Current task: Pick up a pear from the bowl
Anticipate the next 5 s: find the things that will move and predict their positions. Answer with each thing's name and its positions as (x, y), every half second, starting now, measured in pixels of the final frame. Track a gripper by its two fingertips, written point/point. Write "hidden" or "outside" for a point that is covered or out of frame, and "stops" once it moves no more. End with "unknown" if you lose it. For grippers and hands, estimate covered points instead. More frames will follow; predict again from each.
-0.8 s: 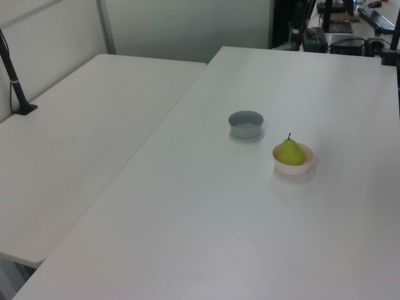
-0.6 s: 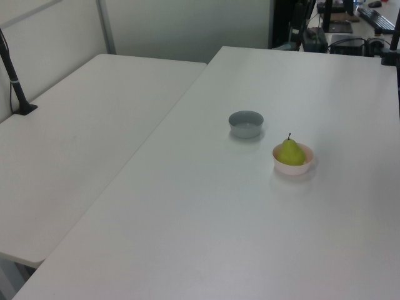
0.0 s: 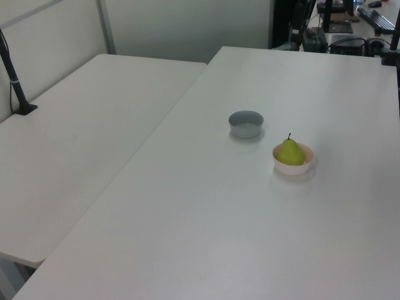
green pear: (291, 154) (291, 154) (291, 154) (291, 154) (291, 154) (291, 154) (291, 154) (290, 154) (291, 151) (291, 139) (290, 114)
gripper: (300, 33)/(294, 42) (299, 34)/(296, 44) (305, 49)/(311, 62) (305, 84)/(316, 97) (297, 114)/(303, 129) (290, 132)/(294, 148) (290, 141)/(293, 155) (288, 145)/(290, 154) (289, 144)/(291, 153) (290, 130)/(291, 139) (289, 105)/(289, 113)

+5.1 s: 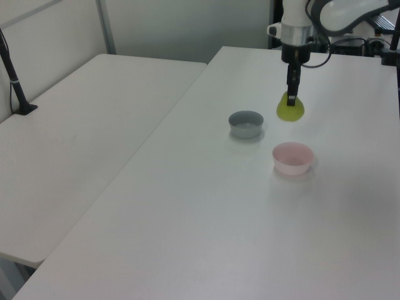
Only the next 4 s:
green pear: (291, 107) (309, 84) (314, 87) (311, 97) stops
gripper: (291, 99)/(290, 106) (309, 74)/(309, 80) (315, 80)/(314, 86) (312, 89)/(311, 95) (312, 89)/(311, 96) (313, 72)/(311, 83) (320, 37)/(318, 47) (325, 27)/(322, 37) (310, 29)/(306, 39)

